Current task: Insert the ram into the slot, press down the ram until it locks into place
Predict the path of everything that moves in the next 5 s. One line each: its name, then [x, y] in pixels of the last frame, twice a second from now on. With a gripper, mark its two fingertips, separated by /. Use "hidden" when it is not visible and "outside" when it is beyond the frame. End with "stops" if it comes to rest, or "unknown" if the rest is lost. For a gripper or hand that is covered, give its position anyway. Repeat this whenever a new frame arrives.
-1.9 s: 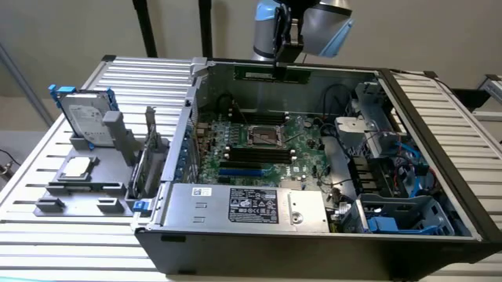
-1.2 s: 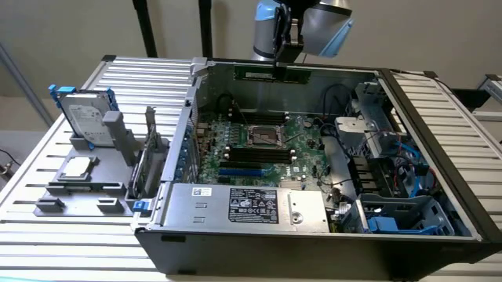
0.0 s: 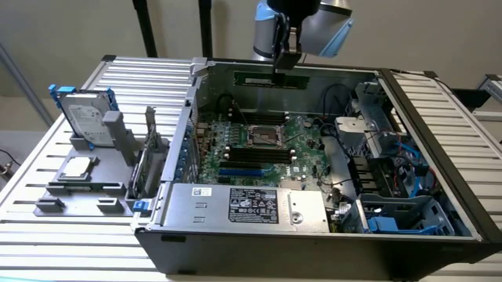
green RAM stick: [271, 81] [271, 85] [270, 89] [270, 93] [269, 97] [268, 101] [267, 105] [267, 109] [267, 114] [266, 117] [266, 121]
gripper: [278, 77]/[279, 78] [277, 81]/[278, 82] [277, 85]/[277, 86] [276, 89]/[276, 90] [275, 93]/[275, 94] [274, 97]/[274, 98] [273, 100]/[274, 101] [273, 105]/[273, 106] [272, 109]/[272, 110] [272, 113]/[272, 114] [271, 116]/[272, 117]

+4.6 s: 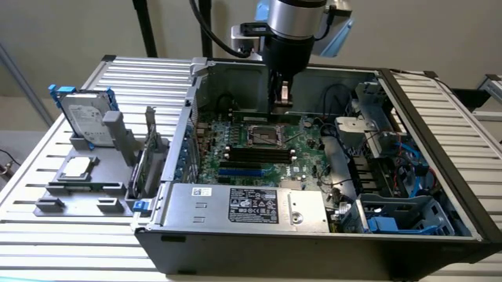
green RAM stick: [266, 118] [266, 122] [266, 125] [265, 128] [265, 131] [263, 134] [263, 137] [262, 140] [262, 143] [261, 146] [261, 148]
gripper: [272, 113]/[272, 114] [271, 117]/[272, 118] [271, 120]/[271, 121] [271, 123]/[271, 124] [270, 125]/[270, 126] [269, 129]/[269, 130] [267, 132]/[268, 133] [266, 135]/[266, 136] [266, 138]/[266, 139] stops

